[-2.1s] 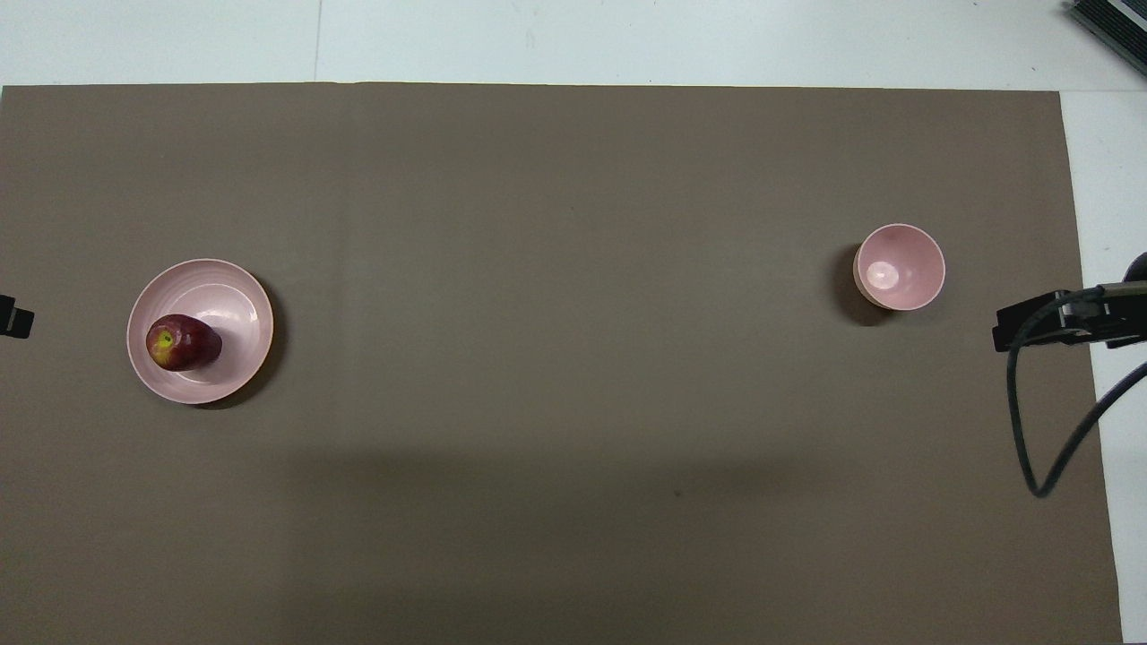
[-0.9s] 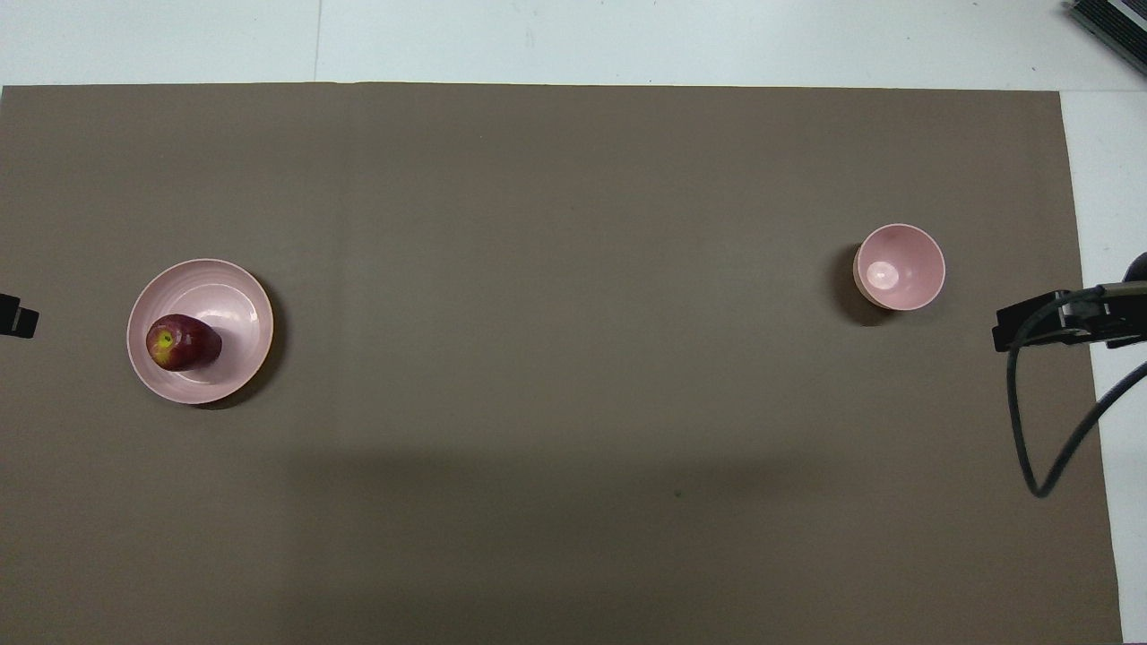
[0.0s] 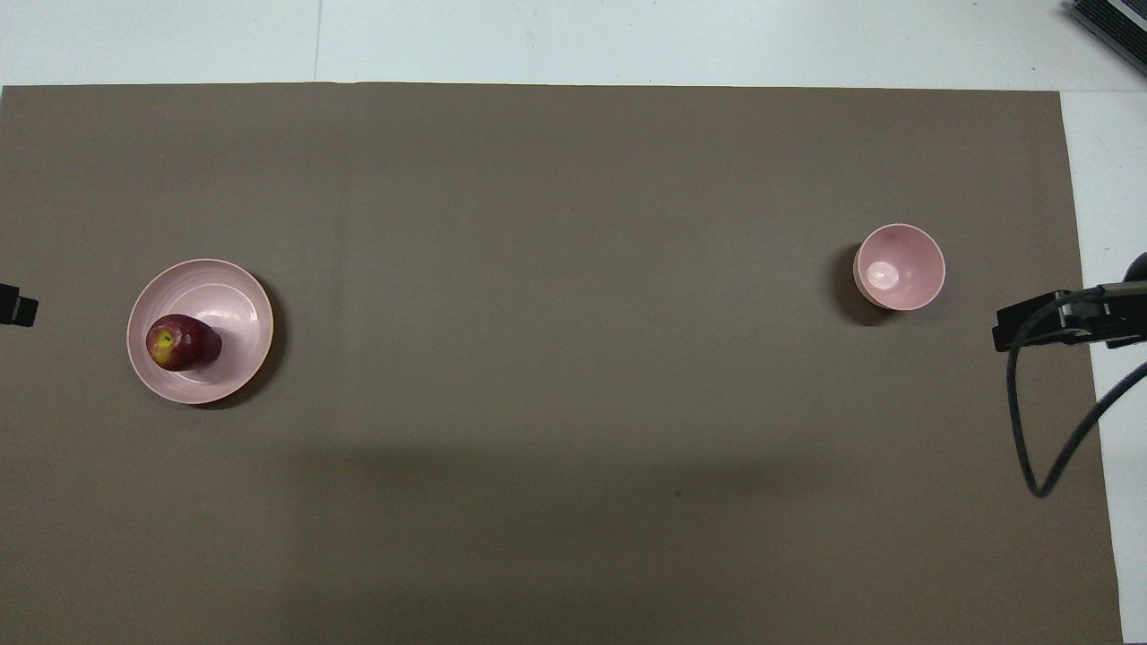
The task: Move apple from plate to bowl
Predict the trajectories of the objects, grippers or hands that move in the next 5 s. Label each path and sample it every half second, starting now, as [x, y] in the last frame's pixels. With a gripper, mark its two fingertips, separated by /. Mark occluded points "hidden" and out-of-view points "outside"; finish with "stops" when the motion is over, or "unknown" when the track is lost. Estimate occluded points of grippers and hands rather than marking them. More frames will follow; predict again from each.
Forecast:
dark red apple: [183, 342] [183, 342] [183, 342] [183, 342] [183, 342] [183, 342] [183, 342] [183, 342] [183, 342] [199, 341] [297, 322]
robot's left gripper: [24, 309]/outside [67, 309]/outside [136, 329]/[53, 322] [161, 346]/[90, 337] [186, 347]/[122, 342] [197, 331]/[138, 330] [201, 327]/[142, 327] [203, 336]/[155, 334] [202, 335]/[155, 332] [202, 340]/[156, 337] [314, 306]/[283, 316]
robot's right gripper: [1107, 336]/[1003, 339] [1107, 336]/[1003, 339] [1108, 335]/[1004, 337] [1085, 326]/[982, 325] [965, 345]/[875, 318] [832, 348]/[760, 297] [724, 349]/[676, 272] [617, 350]/[591, 261] [571, 346]/[559, 255] [559, 364]/[548, 277] [559, 369]/[548, 282]

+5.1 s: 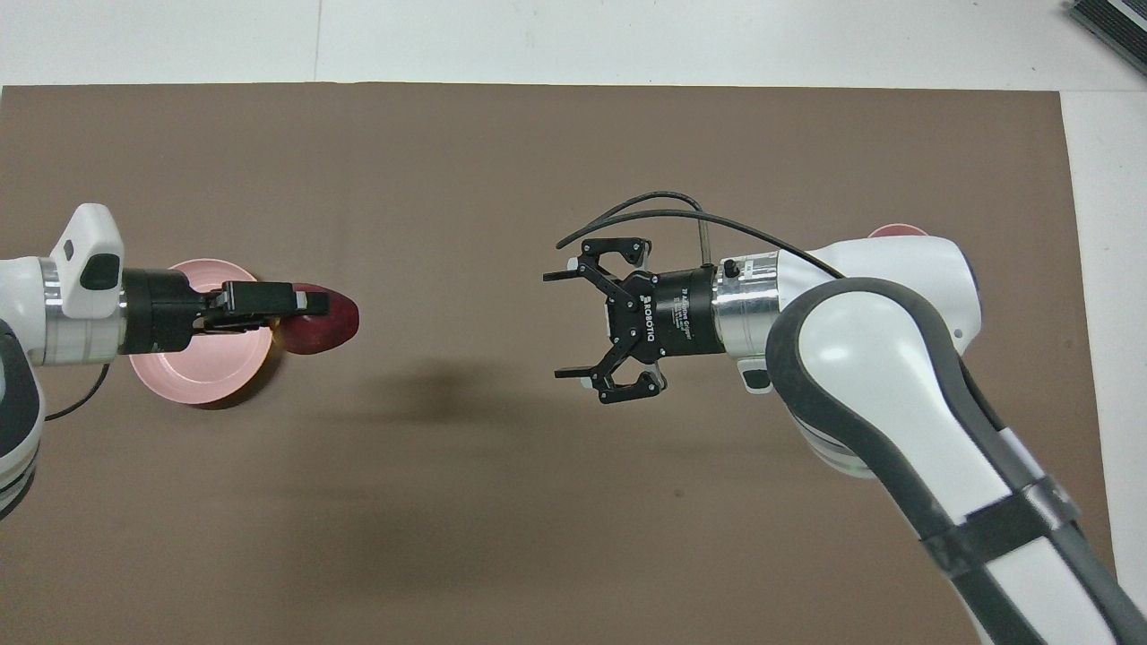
dark red apple: [315, 319] [358, 297] [406, 306] [456, 325] [468, 349] [470, 346] [483, 329] [536, 294] [624, 265] [724, 241] [802, 222]
robot's left gripper: [324, 300]/[296, 313] [376, 267]/[361, 289] [431, 269]/[417, 294] [455, 308]/[437, 329] [467, 322]/[447, 342] [470, 324]/[449, 343] [490, 347]/[453, 361] [461, 357]/[411, 360] [374, 365]/[313, 353] [250, 343]/[178, 326] [121, 304]/[27, 283]
robot's right gripper: [558, 369]/[548, 281] [526, 359]/[524, 272] [504, 367]/[502, 280] [484, 376]/[484, 289] [469, 381]/[467, 308] [471, 379]/[469, 311] [478, 370]/[477, 302] [534, 324]/[531, 258] [629, 287]/[604, 237] [740, 249]/[699, 219] [846, 219]/[794, 207]

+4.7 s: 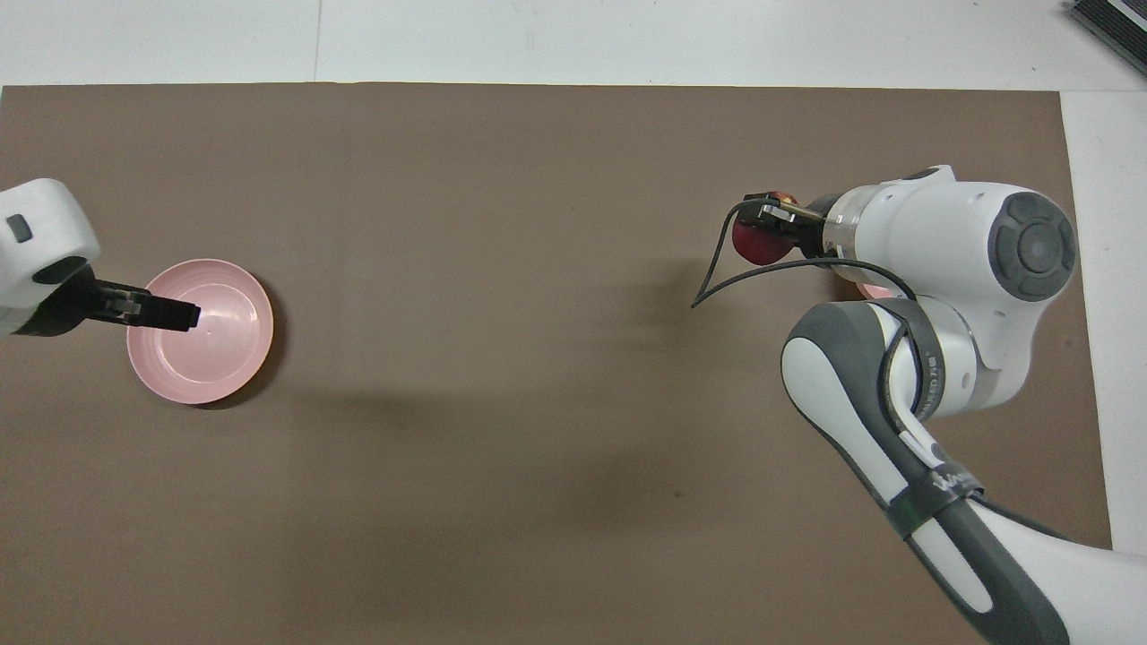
dark red apple: [767, 231] [832, 215] [884, 224] [907, 249] [903, 259] [895, 269] stops
robot's left gripper: [187, 314]/[107, 297] [81, 311]/outside [48, 312]/outside [44, 315]/outside stops
robot's right gripper: [790, 235]/[743, 214] [882, 214]/[829, 207] [923, 248]/[871, 243] [936, 256]/[884, 252] [924, 260]/[875, 256] [941, 259]/[876, 253] [975, 264]/[901, 259] [1033, 300]/[944, 293] [1003, 339]/[908, 332] [1084, 346]/[984, 339] [1134, 359]/[1027, 351]

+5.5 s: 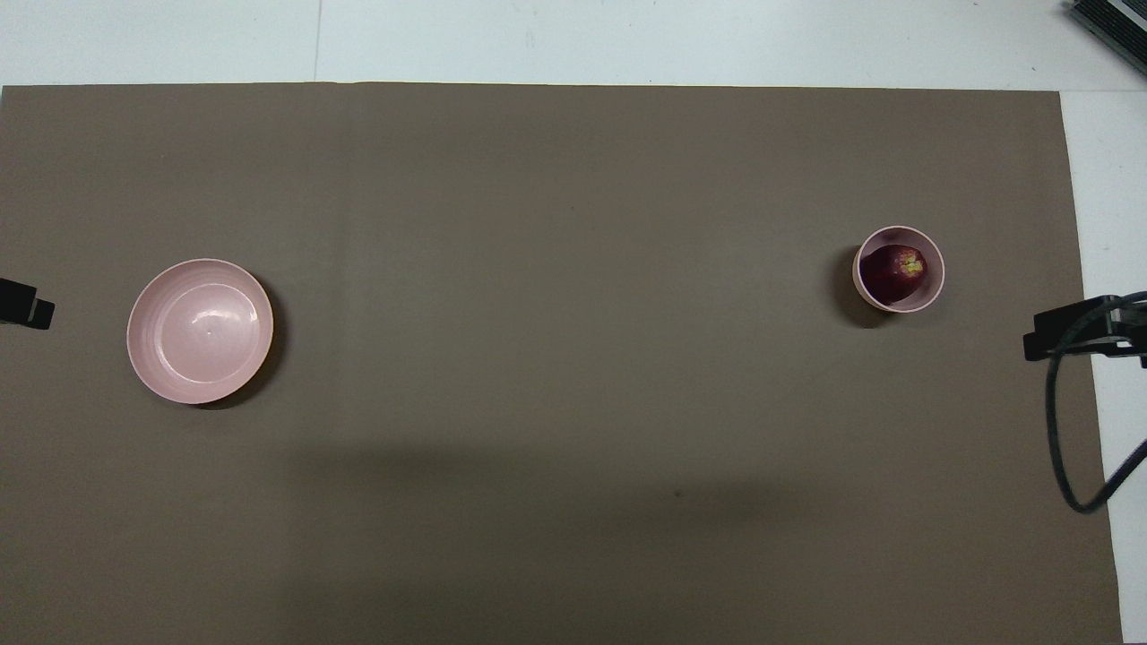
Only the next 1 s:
robot's right gripper: [1135, 350]/[1027, 343] [1144, 343]/[1035, 337] outside/[1039, 323]

